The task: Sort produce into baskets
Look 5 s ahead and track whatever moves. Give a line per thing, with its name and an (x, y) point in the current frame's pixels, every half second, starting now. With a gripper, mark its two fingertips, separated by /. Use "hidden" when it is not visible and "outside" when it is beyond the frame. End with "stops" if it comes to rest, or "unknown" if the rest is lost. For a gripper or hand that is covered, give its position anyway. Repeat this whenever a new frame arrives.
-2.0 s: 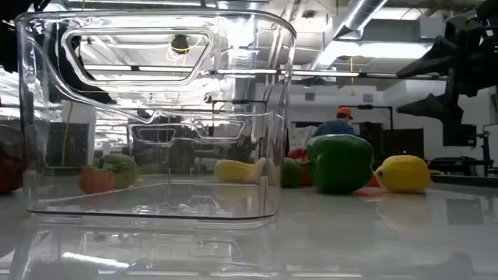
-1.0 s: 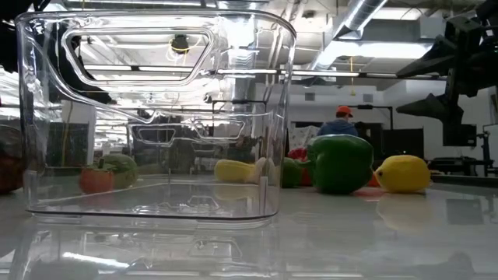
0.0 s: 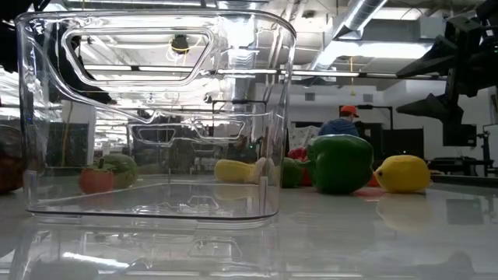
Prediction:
robot's left gripper: (107, 101)/(111, 97) (106, 101)/(111, 97) (89, 87)/(101, 86) (93, 88)/(104, 85) (111, 61)/(116, 44) (106, 63)/(112, 47) (123, 24)/(121, 3) outside outside (142, 13)/outside (55, 59)/(42, 29)
robot's right gripper: (397, 76)/(396, 112) (397, 76)/(396, 112) (397, 76)/(396, 112) (398, 79)/(397, 113) (389, 39)/(386, 77) (397, 7)/(387, 49) (378, 22)/(374, 62) outside/(346, 11) outside outside/(309, 16) (322, 6)/(328, 32)

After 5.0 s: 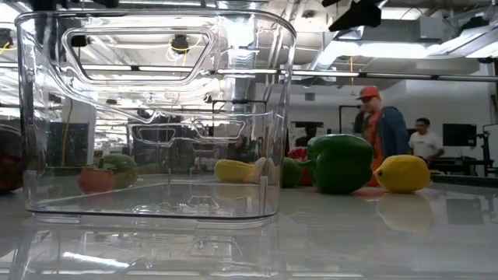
dark red onion: (0, 159) (0, 159) (4, 150) (25, 100) (158, 40) (202, 126) (213, 152) (223, 155) (232, 158) stops
pale green round vegetable: (117, 171) (117, 171) (117, 171) (117, 171) (117, 171) (117, 171) (117, 171) (117, 171) (111, 170) (157, 97) (169, 135)
robot's left gripper: (55, 59)/(42, 29) (23, 124)/outside (15, 185)/outside (29, 129)/outside (180, 59)/(171, 34) (172, 75)/(155, 35) (138, 124)/(114, 105) (131, 173)/(105, 170) (113, 174)/(103, 170) (166, 91)/(168, 89) (169, 99)/(177, 97)
robot's right gripper: (322, 6)/(328, 32) (323, 12)/(331, 35) (324, 13)/(332, 37) (323, 16)/(332, 39) (321, 20)/(332, 42) (322, 20)/(333, 42) (322, 21)/(333, 43) (321, 21)/(334, 44) (321, 21)/(333, 44) stops

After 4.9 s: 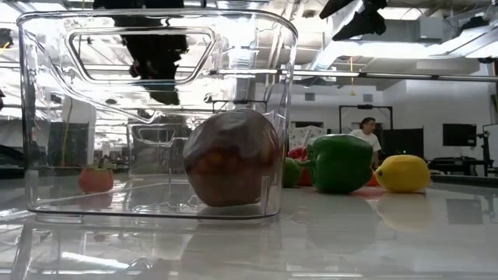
pale green round vegetable: (165, 128) (186, 159) (188, 166) stops
small red tomato: (97, 179) (97, 179) (97, 179) (97, 179) (97, 179) (87, 180) (83, 180) stops
robot's left gripper: (170, 101)/(178, 102) (155, 57)/(154, 36) (70, 100)/(39, 64) (108, 134)/(82, 114) (113, 188)/(73, 179) (99, 180)/(82, 171) (124, 83)/(123, 82) (64, 111)/(46, 92) (103, 167)/(74, 143) (112, 162)/(81, 151) (111, 187)/(75, 185)

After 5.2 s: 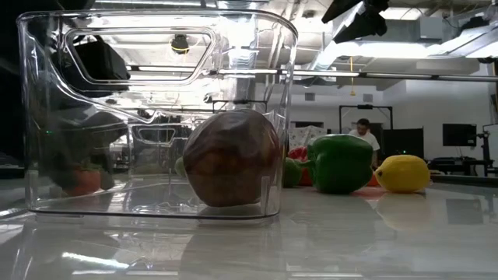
small red tomato: (81, 180) (87, 176) (112, 148) (153, 106) (154, 154) (154, 168) stops
red bell pepper: (305, 166) (305, 166) (305, 166) (305, 166) (305, 166) (305, 166) (308, 166) (312, 166) stops
robot's left gripper: (112, 191)/(80, 191) (106, 190)/(95, 189) (138, 112)/(135, 111) (176, 93)/(182, 92) (179, 119)/(196, 112) (194, 47)/(206, 31) (187, 35)/(198, 13) (185, 34)/(197, 12) (185, 34)/(197, 12) (185, 34)/(197, 11) (181, 38)/(193, 16)
robot's right gripper: (321, 23)/(333, 44) (321, 23)/(333, 44) (319, 23)/(332, 44) (301, 32)/(314, 55) (297, 78)/(306, 96) (261, 124)/(265, 135) (260, 163)/(263, 165) (270, 180)/(271, 179) (255, 163)/(259, 165) (240, 167)/(248, 168) (246, 174)/(251, 174)

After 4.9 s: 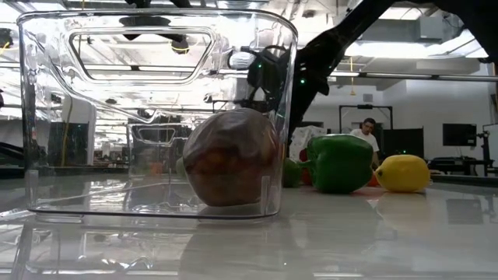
robot's left gripper: (181, 39)/(193, 16) (176, 44)/(188, 23) (169, 54)/(184, 38) (171, 55)/(185, 40) (189, 61)/(194, 34) (226, 37)/(236, 11) (226, 13)/outside (217, 30)/outside (227, 70)/(267, 3) (227, 118)/(276, 66) (219, 40)/(246, 3)
robot's right gripper: (246, 173)/(251, 173) (244, 127)/(246, 129) outside/(240, 26) (272, 27)/(263, 61) (303, 36)/(299, 57) (328, 67)/(330, 82) (361, 141)/(365, 149) (369, 142)/(374, 151) (378, 95)/(378, 109) (383, 92)/(381, 106) (386, 94)/(384, 108)

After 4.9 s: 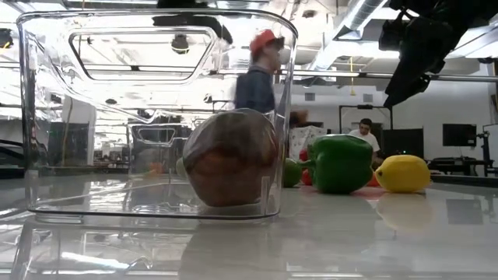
dark red onion: (232, 158) (232, 158) (232, 158) (232, 158) (231, 158) (220, 151) (213, 112) (189, 56) (176, 121) (170, 158) (171, 159)
green bell pepper: (339, 164) (339, 164) (339, 164) (339, 164) (339, 164) (339, 164) (339, 164) (339, 164) (339, 164) (339, 164) (330, 160)
robot's left gripper: (232, 41)/outside (210, 52)/(238, 25) (235, 89)/(256, 29) (252, 139)/(276, 91) (233, 160)/(246, 120) (223, 187)/(233, 159) (224, 145)/(234, 108) (189, 73)/(204, 68) (172, 122)/(184, 123) (167, 129)/(179, 127) (205, 80)/(220, 69)
robot's right gripper: (386, 94)/(384, 108) (384, 92)/(382, 107) (382, 91)/(381, 106) (381, 91)/(380, 105) (381, 91)/(380, 106) (379, 90)/(379, 105) (379, 90)/(378, 105) (368, 80)/(368, 97) (368, 74)/(368, 94) (344, 81)/(336, 106) (365, 135)/(333, 149)

